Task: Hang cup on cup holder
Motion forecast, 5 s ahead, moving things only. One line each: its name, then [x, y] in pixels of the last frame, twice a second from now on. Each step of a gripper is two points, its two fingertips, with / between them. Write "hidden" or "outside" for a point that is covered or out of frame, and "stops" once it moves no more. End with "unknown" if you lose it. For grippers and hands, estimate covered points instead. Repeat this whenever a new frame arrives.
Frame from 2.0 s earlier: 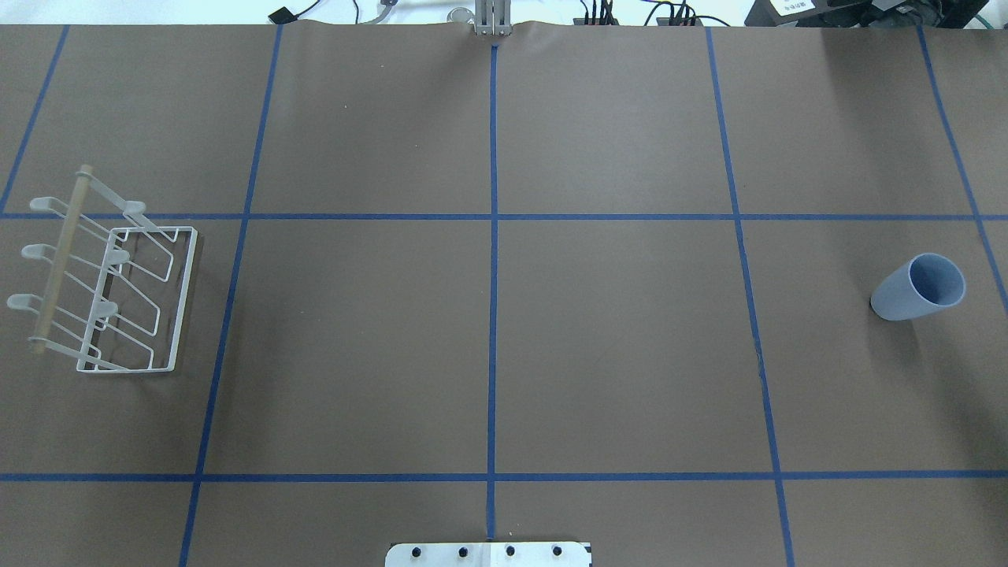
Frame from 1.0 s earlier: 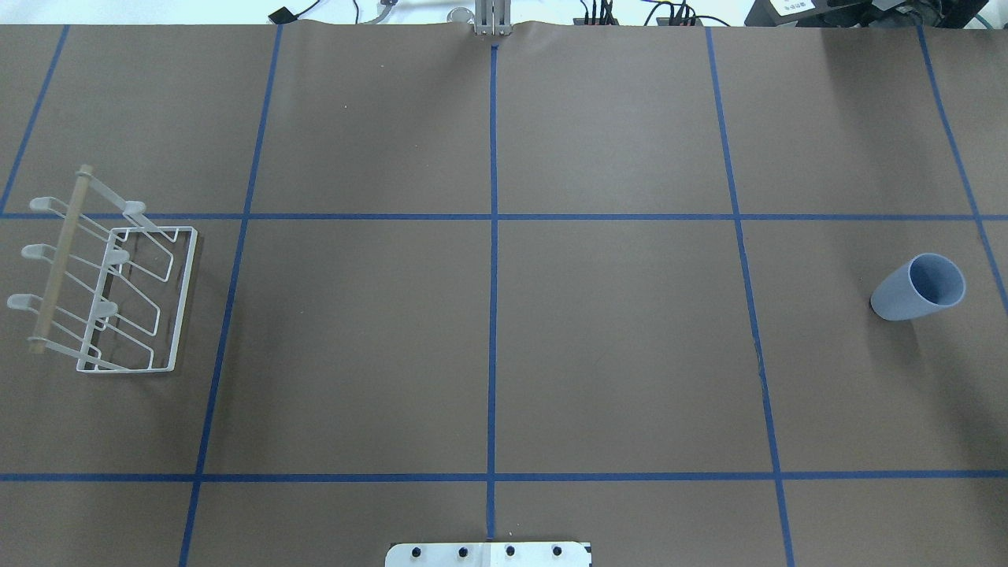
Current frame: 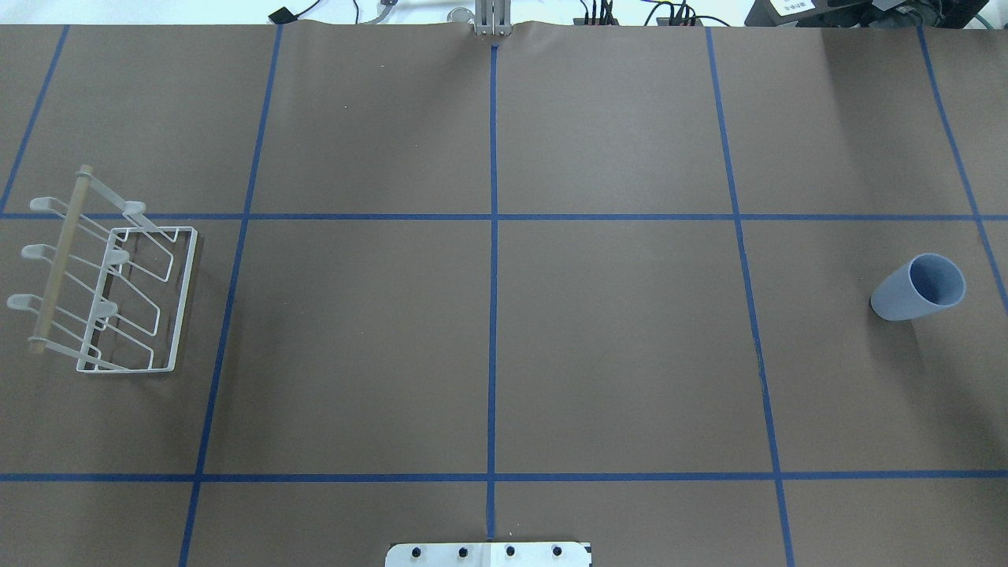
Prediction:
light blue cup: [918, 287] [918, 286] [918, 286] [919, 285] [920, 285] [917, 284] [913, 281] [845, 221] [726, 171] [639, 146] [549, 124]
robot's left gripper: outside outside outside outside outside outside outside outside outside/[43, 119] [92, 123]/[147, 95] [206, 148]/[250, 104]
robot's right gripper: outside [987, 270]/outside [948, 262]/[1005, 256] [921, 262]/[974, 259] [924, 271]/[975, 269] [938, 281]/[950, 280] [936, 275]/[938, 275] [880, 218]/[882, 219] [740, 180]/[743, 181] [638, 159]/[640, 161] [569, 156]/[570, 159]

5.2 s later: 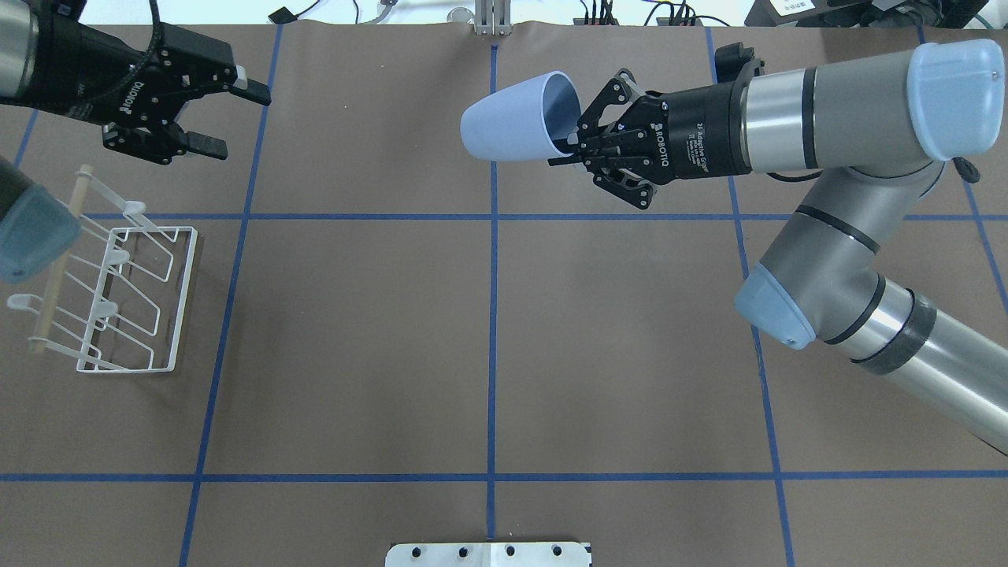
light blue cup: [520, 118] [482, 130] [446, 156] [435, 160] [429, 160] [425, 165] [424, 166] [422, 167] [423, 163] [422, 158] [399, 156]
robot's left gripper: [231, 147]/[270, 98] [286, 143]/[315, 79] [315, 146]/[338, 73] [330, 153]/[352, 71] [368, 173]/[374, 81] [389, 175]/[376, 71] [399, 188]/[387, 81] [404, 197]/[393, 91] [406, 195]/[396, 96] [407, 191]/[397, 105] [388, 188]/[378, 106]
robot's right gripper: [549, 154]/[550, 158] [513, 171]/[513, 175] [478, 204]/[478, 209] [469, 211]/[469, 215] [462, 209]/[462, 214] [461, 216]/[461, 221] [458, 216]/[457, 221] [455, 215]/[455, 220] [456, 214]/[455, 219] [469, 173]/[464, 228] [566, 146]/[544, 241]

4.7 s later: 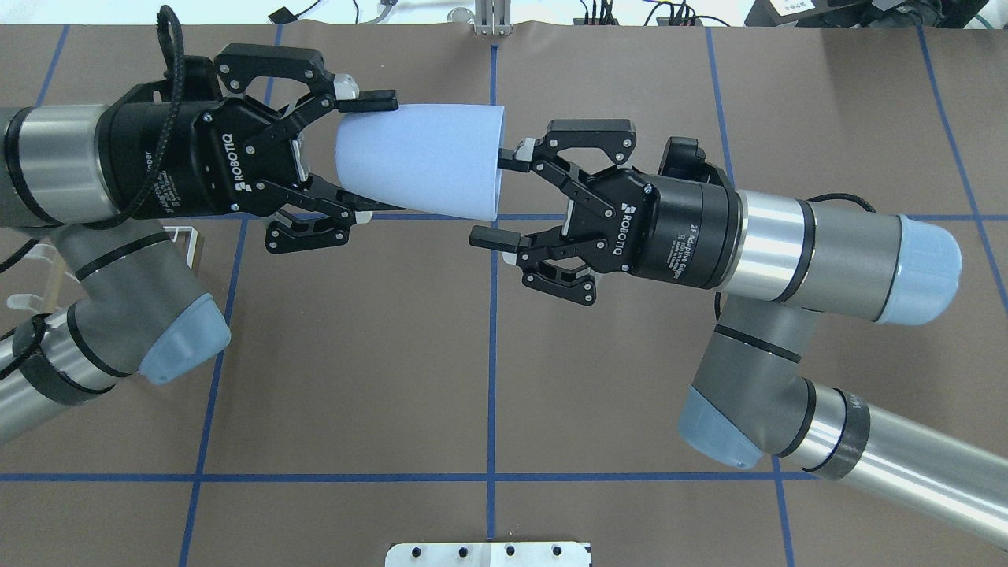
light blue cup: [421, 159] [379, 147] [332, 100] [235, 84] [138, 67] [41, 51] [60, 90] [81, 130] [101, 166] [113, 180] [116, 187]
robot's left gripper: [404, 192]/[394, 105] [364, 172]/[352, 96] [276, 96]/[281, 41] [105, 52]/[129, 20] [15, 30]/[51, 11] outside/[32, 25] outside/[42, 70] [37, 115]/[95, 114] [70, 148]/[125, 147] [82, 162]/[136, 163] [84, 168]/[138, 169]
robot's right gripper: [510, 145]/[496, 239] [608, 152]/[585, 237] [721, 143]/[717, 190] [829, 154]/[845, 176] [905, 170]/[945, 170] [953, 166]/[1002, 158] [958, 165]/outside [974, 163]/outside stops

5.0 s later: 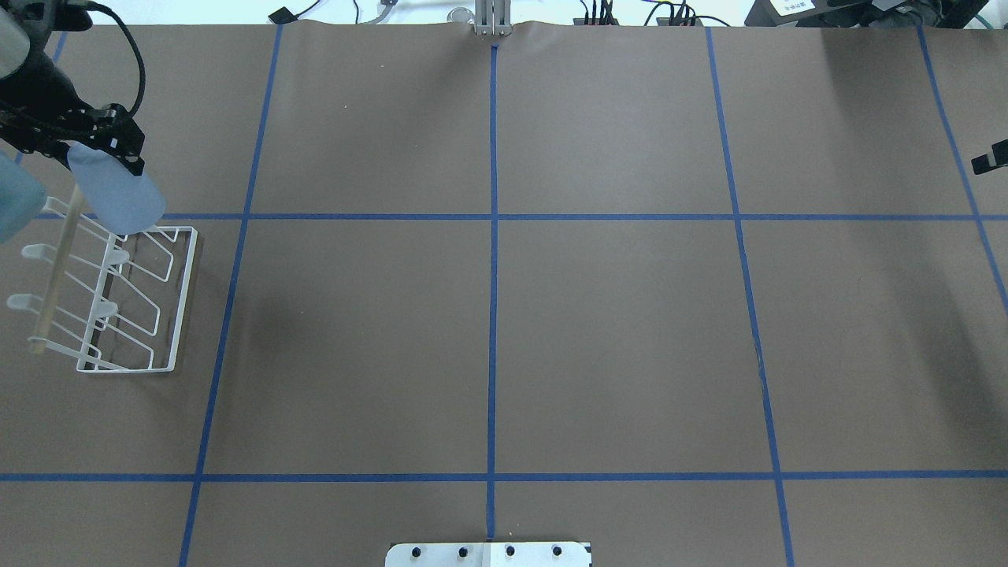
light blue cup: [117, 187] [123, 194] [127, 205] [147, 219] [162, 226] stops
robot's left gripper: [84, 168]/[138, 169] [94, 176]/[146, 178] [100, 189]/[152, 192] [103, 191]/[155, 195] [95, 184]/[161, 189] [17, 151]/[85, 163] outside outside outside outside outside
robot's right gripper: [973, 169]/outside [973, 169]/outside [971, 169]/outside [970, 169]/outside [969, 168]/outside [968, 166]/outside [1006, 171]/outside outside outside outside outside

